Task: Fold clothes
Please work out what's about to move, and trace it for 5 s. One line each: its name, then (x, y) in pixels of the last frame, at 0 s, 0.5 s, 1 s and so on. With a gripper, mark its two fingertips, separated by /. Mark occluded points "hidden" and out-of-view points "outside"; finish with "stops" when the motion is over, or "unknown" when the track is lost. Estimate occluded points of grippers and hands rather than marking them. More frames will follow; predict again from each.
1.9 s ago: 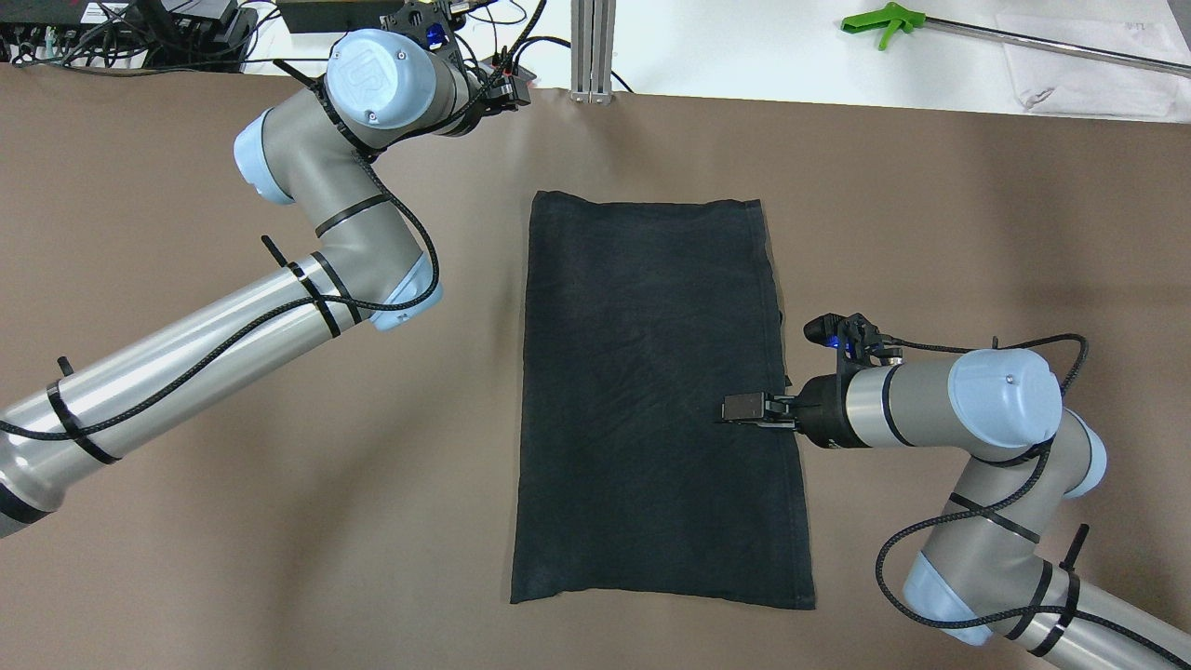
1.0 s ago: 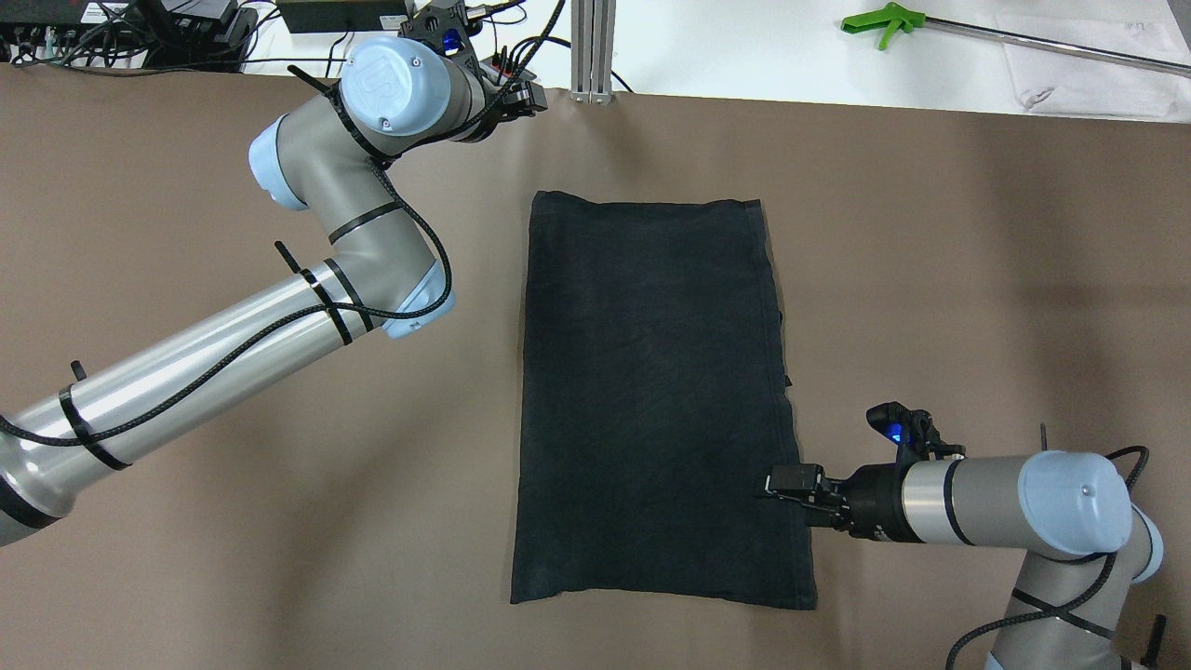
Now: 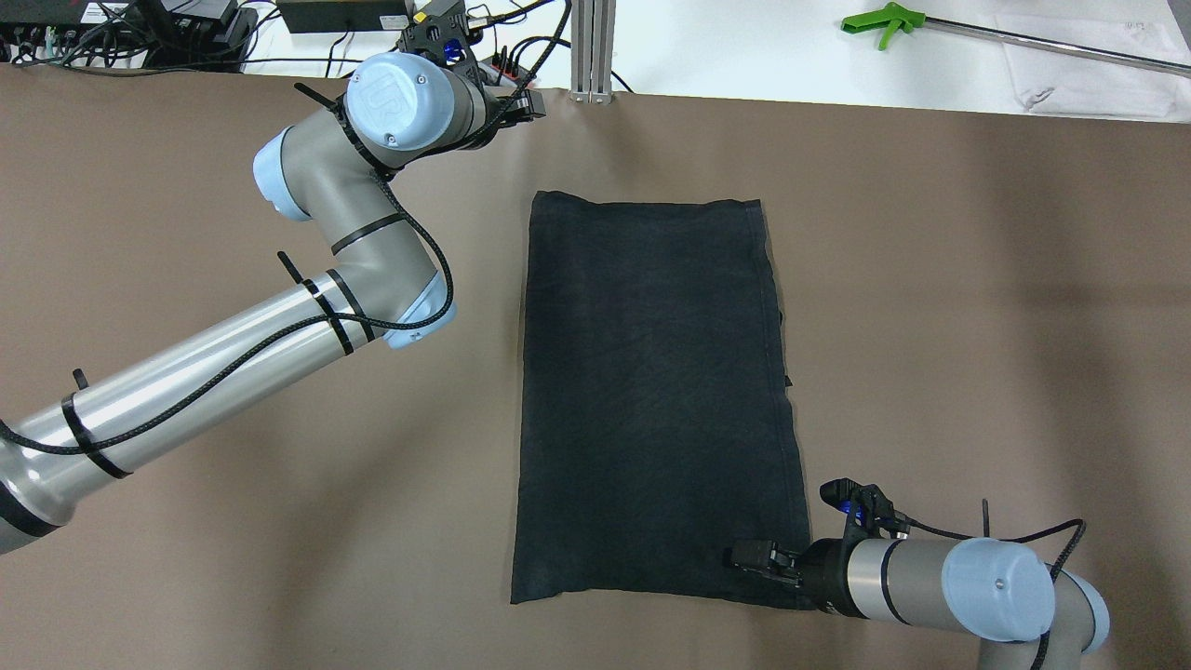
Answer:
robot's left gripper: (469, 130)/(529, 114) (468, 130)/(528, 115) (466, 129)/(526, 113) (481, 136)/(540, 117) (514, 277)/(569, 242) (454, 433)/(504, 404) (465, 512)/(517, 488) (473, 553)/(526, 533) (478, 580)/(530, 563) (492, 587)/(518, 579) (517, 594)/(519, 594)
robot's right gripper: (726, 557)/(777, 580) (685, 541)/(733, 563) (686, 541)/(692, 544) (675, 541)/(682, 544) (666, 537)/(673, 540) (663, 531)/(670, 534) (664, 529)/(671, 532) (667, 526)/(674, 529) (672, 525)/(679, 529) stops

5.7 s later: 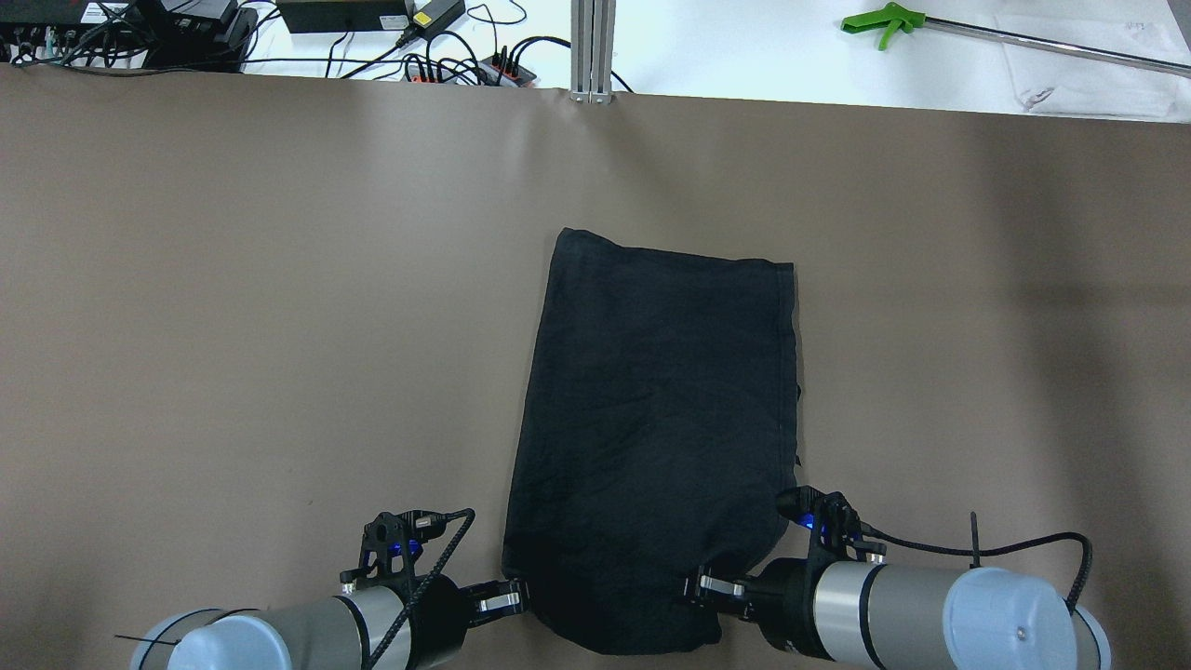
black garment: (657, 439) (662, 422) (666, 405) (671, 389) (676, 377) (681, 364) (685, 355) stops
robot's left gripper: (537, 586)/(538, 586) (546, 574)/(548, 574) (547, 434)/(549, 433) (550, 341)/(552, 340) (537, 326)/(539, 325) (542, 325)/(544, 324) (566, 315)/(568, 314) (553, 297)/(584, 282) (500, 235)/(552, 205) (416, 175)/(468, 146) (384, 177)/(435, 149)
robot's right gripper: (675, 587)/(682, 590) (668, 606)/(675, 609) (685, 505)/(691, 508) (701, 423)/(708, 426) (718, 373)/(724, 377) (721, 333)/(727, 337) (723, 318)/(729, 322) (719, 304)/(742, 320) (690, 277)/(738, 311) (638, 325)/(699, 348) (618, 361)/(680, 372)

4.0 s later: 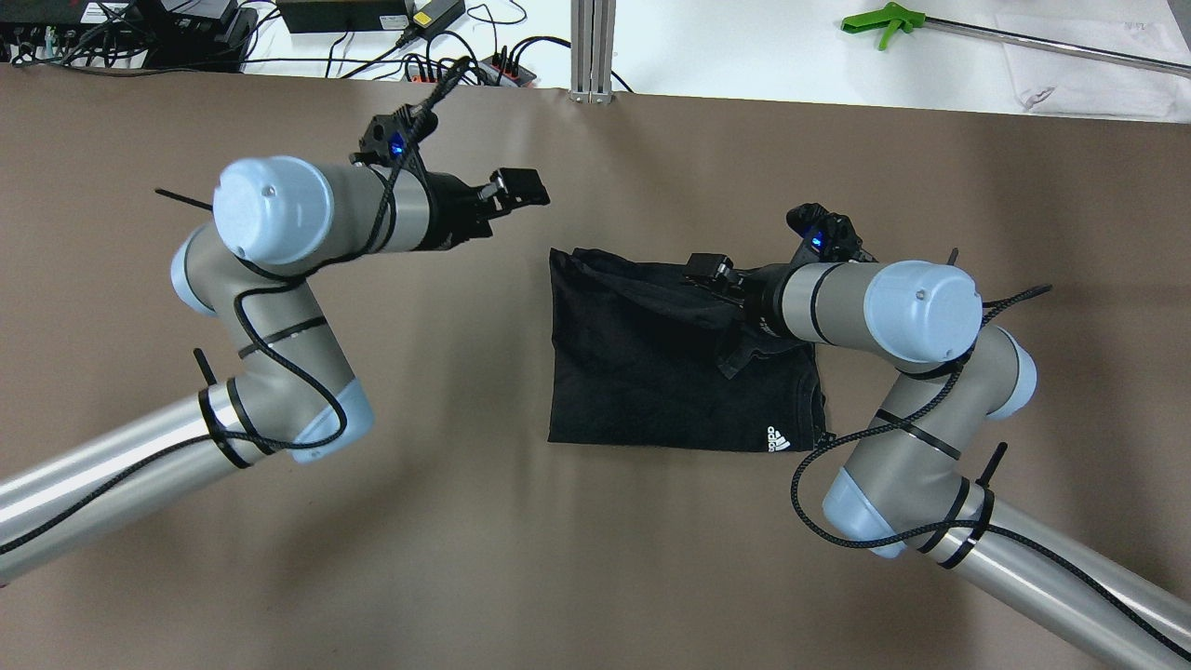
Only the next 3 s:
robot's left gripper: (495, 228)/(547, 197) (410, 173)/(462, 144) (383, 178)/(434, 150) (382, 182)/(433, 156) (396, 176)/(447, 149) (358, 138)/(411, 114) (181, 32)/(248, 29)
robot's right gripper: (686, 277)/(735, 311) (636, 329)/(697, 351) (617, 361)/(679, 371) (653, 324)/(713, 324) (734, 270)/(792, 261) (796, 204)/(856, 188) (961, 136)/(1026, 104)

